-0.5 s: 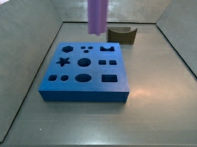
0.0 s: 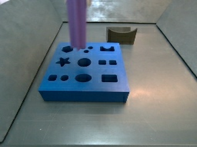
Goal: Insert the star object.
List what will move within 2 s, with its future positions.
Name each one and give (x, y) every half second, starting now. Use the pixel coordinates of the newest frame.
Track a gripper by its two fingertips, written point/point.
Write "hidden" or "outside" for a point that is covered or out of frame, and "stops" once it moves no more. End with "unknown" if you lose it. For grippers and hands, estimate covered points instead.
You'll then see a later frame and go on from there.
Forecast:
purple star peg: (77, 22) (60, 32) (58, 38) (62, 43) (66, 48)
blue block with shaped holes: (85, 72) (85, 72) (85, 72) (87, 72) (89, 72)
robot gripper: (70, 4)/(87, 6) (54, 20)/(70, 23) (51, 26)/(67, 29) (56, 33)/(71, 35) (60, 38)/(75, 41)

